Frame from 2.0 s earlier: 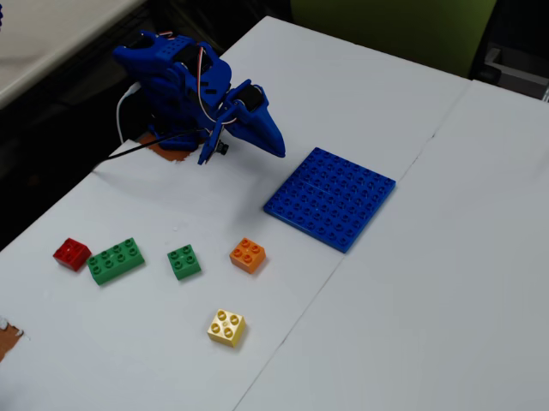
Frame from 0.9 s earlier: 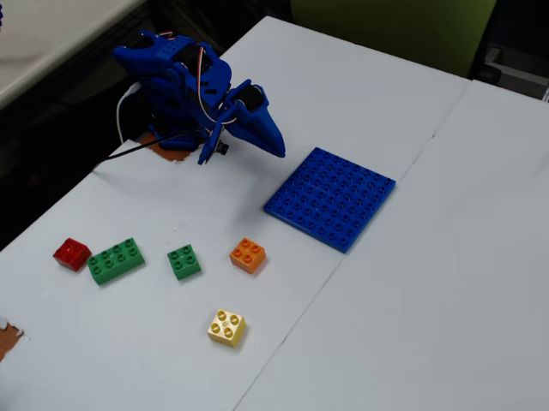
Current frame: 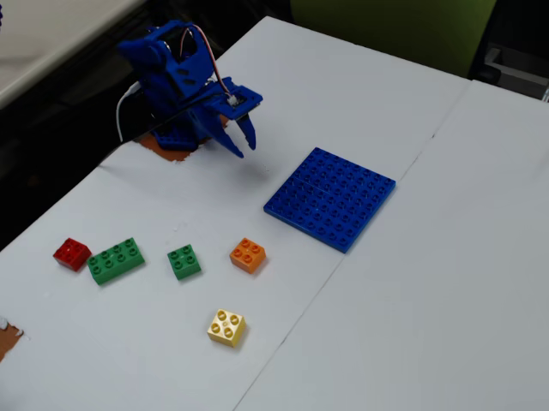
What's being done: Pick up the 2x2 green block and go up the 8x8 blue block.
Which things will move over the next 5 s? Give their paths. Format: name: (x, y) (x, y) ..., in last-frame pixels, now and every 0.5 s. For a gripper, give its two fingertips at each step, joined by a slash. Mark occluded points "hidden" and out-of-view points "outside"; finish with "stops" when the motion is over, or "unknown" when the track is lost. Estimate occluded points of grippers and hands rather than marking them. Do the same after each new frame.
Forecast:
small green 2x2 block: (184, 262) (184, 262) (184, 262) (184, 262) (184, 262) (184, 262) (184, 262) (197, 231) (264, 152) (322, 73) (342, 104)
blue robot gripper: (243, 157)/(254, 149) (219, 139)/(238, 130) (173, 186)/(215, 174) (164, 220)/(208, 207) (154, 254)/(202, 240) (164, 269)/(207, 255) (172, 269)/(201, 259) (184, 238)/(212, 228) (252, 165)/(280, 149) (311, 92)/(337, 69) (332, 122)/(353, 99)

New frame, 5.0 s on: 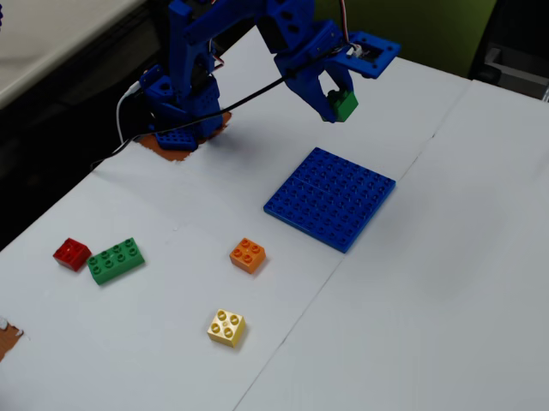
small green 2x2 block: (342, 104) (327, 125) (321, 133) (320, 143) (323, 146) (323, 147) (324, 142) (324, 140) stops
blue robot gripper: (332, 122)/(353, 99) (318, 140)/(337, 118) (312, 148)/(332, 126) (310, 158)/(331, 137) (313, 161)/(334, 139) (313, 163)/(334, 140) (314, 157)/(334, 136) (315, 155)/(334, 133) stops

